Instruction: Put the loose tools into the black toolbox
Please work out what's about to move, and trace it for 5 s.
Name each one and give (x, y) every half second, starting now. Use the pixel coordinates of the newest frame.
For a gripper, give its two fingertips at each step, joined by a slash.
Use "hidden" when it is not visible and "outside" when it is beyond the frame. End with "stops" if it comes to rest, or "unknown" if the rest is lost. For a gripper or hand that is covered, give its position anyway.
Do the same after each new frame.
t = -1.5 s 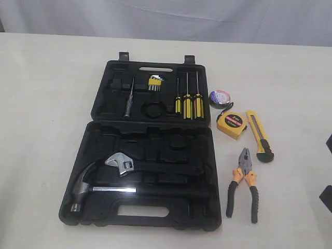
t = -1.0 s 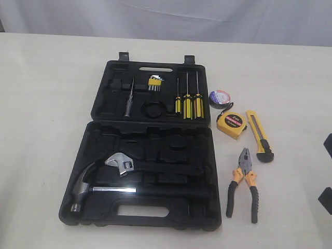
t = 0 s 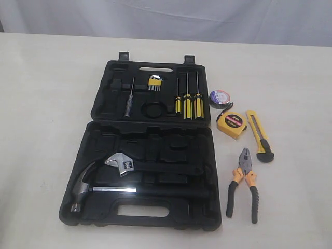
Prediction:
yellow tape measure: (232, 125) (232, 125) (232, 125) (232, 125) (232, 125) (232, 125) (232, 125) (232, 125) (232, 125) (232, 126) (212, 92)
robot's right gripper: outside (311, 87)/(311, 87) (240, 95)/(240, 95) (245, 97)/(263, 87) (235, 118)/(260, 99) (227, 126)/(249, 107) (223, 131)/(244, 113) (223, 130)/(241, 114) (223, 133)/(242, 118) (226, 132)/(242, 119) (218, 96)/(234, 79)

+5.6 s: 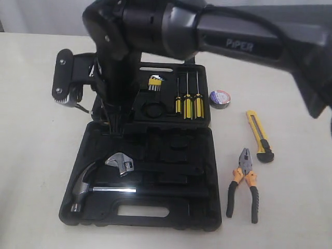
yellow tape measure: (110, 116) (103, 127) (102, 140) (106, 144) stops
open black toolbox: (145, 149) (145, 149) (146, 150) (150, 153) stops
robot's right gripper: (116, 124)/(117, 94) (99, 136)/(99, 107) (99, 153)/(100, 125) (103, 160)/(104, 132) (103, 161)/(109, 130) (92, 123)/(92, 123) (99, 144)/(99, 144) (96, 138)/(96, 138) (93, 145)/(93, 145) (86, 152)/(86, 152) (100, 143)/(100, 143)

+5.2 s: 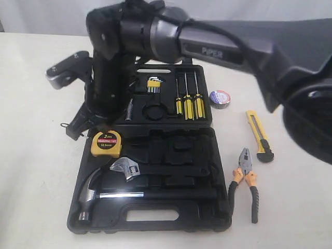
yellow utility knife: (260, 136) (260, 136) (260, 136) (260, 136) (260, 136) (260, 136) (260, 124) (208, 65) (136, 56) (109, 85) (108, 94)
robot's right gripper: (101, 134)/(101, 134) (208, 56)/(208, 56) (286, 90)/(289, 90) (256, 125)/(276, 122) (255, 130)/(275, 128) (254, 141)/(273, 139) (256, 142)/(270, 141) (214, 54)/(230, 55) (106, 51)/(123, 51) (102, 93)/(117, 93) (97, 98)/(111, 99)

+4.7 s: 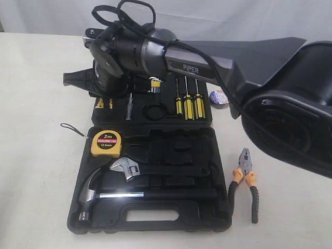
yellow utility knife: (107, 92) (108, 95) (110, 98) stops
robot's right gripper: (97, 94)/(112, 95) (97, 98)/(112, 99) (92, 99)/(120, 99) (98, 92)/(110, 92) (109, 92)/(109, 92) (110, 92)/(110, 92) (104, 72)/(104, 72) outside (254, 20)/(254, 20) (217, 87)/(237, 86) (209, 97)/(236, 94)

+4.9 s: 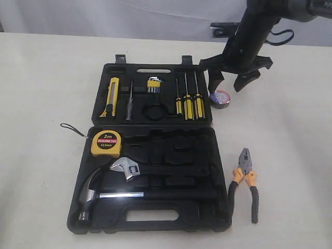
roll of electrical tape: (220, 99) (220, 99) (220, 99) (220, 99) (220, 99) (220, 99) (220, 99) (220, 99) (222, 99) (222, 98) (190, 79)
robot's right gripper: (211, 91)/(236, 89) (206, 99)/(232, 97) (209, 96)/(236, 93) (213, 96)/(239, 92) (214, 99)/(241, 94) (211, 101)/(234, 92) (221, 100)/(242, 93) (216, 106)/(236, 99) (215, 108)/(233, 99) (214, 104)/(230, 98) (178, 88)/(196, 80)

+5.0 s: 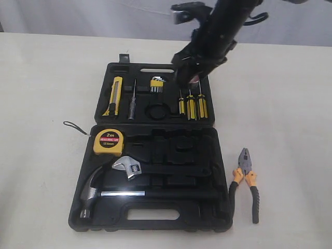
roll of electrical tape: (190, 79) (155, 96) (155, 109) stops
robot's right gripper: (178, 88)/(196, 80) (132, 111)/(151, 99) (144, 121)/(163, 109) (147, 121)/(167, 109) (145, 121)/(168, 108) (160, 98)/(162, 97) (156, 113)/(156, 113) (152, 106)/(152, 106) (150, 110)/(150, 110) (165, 81)/(165, 81) (269, 157)/(270, 157)

